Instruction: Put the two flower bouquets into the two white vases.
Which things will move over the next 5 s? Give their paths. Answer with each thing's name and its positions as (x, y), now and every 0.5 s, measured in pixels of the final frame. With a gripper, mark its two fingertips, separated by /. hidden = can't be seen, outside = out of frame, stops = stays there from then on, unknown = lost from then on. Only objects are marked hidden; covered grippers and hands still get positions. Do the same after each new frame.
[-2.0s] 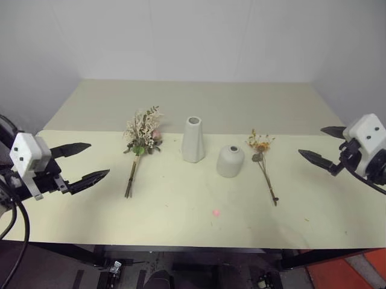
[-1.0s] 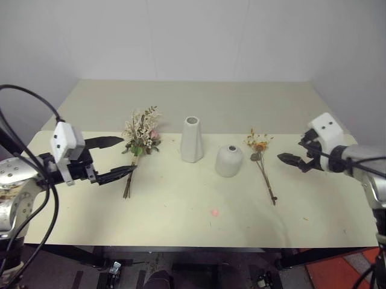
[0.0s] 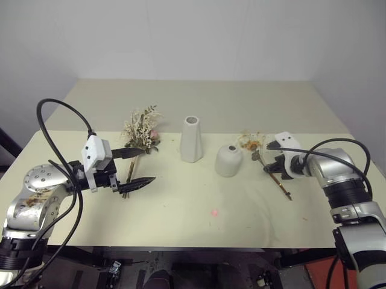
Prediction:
yellow flower bouquet: (261, 159) (293, 71) (259, 66) (252, 75) (243, 83) (244, 91) (229, 120) (230, 120) stops
white and pink flower bouquet: (140, 144) (137, 144) (133, 145) (133, 145) (133, 145) (133, 145) (133, 145) (135, 144) (137, 144) (136, 142) (132, 101)
left gripper: (145, 151)/(156, 178) (142, 151)/(152, 178) (140, 150)/(151, 177) (138, 152)/(150, 178) (138, 152)/(149, 179) (137, 147)/(150, 175) (136, 146)/(148, 173) (135, 150)/(144, 168) (135, 154)/(140, 163) (134, 155)/(135, 158) (135, 113)/(137, 114)
right gripper: (266, 148)/(264, 169) (280, 95)/(277, 96) (245, 91)/(242, 92) (241, 98)/(238, 100) (233, 105)/(230, 106) (235, 112)/(232, 113) (233, 124)/(217, 128) (242, 136)/(227, 145) (252, 147)/(237, 163) (261, 156)/(245, 176) (264, 159)/(247, 177)

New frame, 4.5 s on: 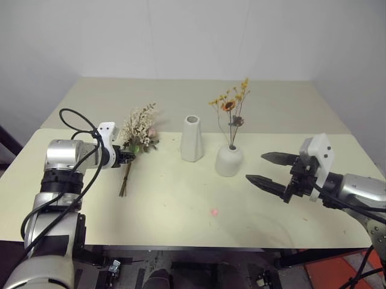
white and pink flower bouquet: (136, 142) (132, 101) (128, 60) (129, 30) (141, 41) (152, 48) (161, 49) (177, 56) (191, 63) (200, 73) (201, 78)
left gripper: (134, 155)/(135, 158) (135, 113)/(137, 114) (136, 70)/(138, 71) (140, 37)/(143, 37) (155, 55)/(159, 56) (167, 66)/(170, 66) (175, 70)/(178, 70) (183, 78)/(188, 79) (188, 88)/(198, 93) (192, 96)/(208, 105) (146, 108)/(163, 122)
right gripper: (261, 156)/(245, 176) (264, 159)/(247, 177) (267, 162)/(248, 179) (270, 163)/(249, 179) (272, 162)/(250, 178) (278, 161)/(255, 177) (282, 161)/(259, 176) (282, 162)/(258, 176) (280, 163)/(257, 177) (279, 163)/(255, 178) (305, 161)/(282, 176)

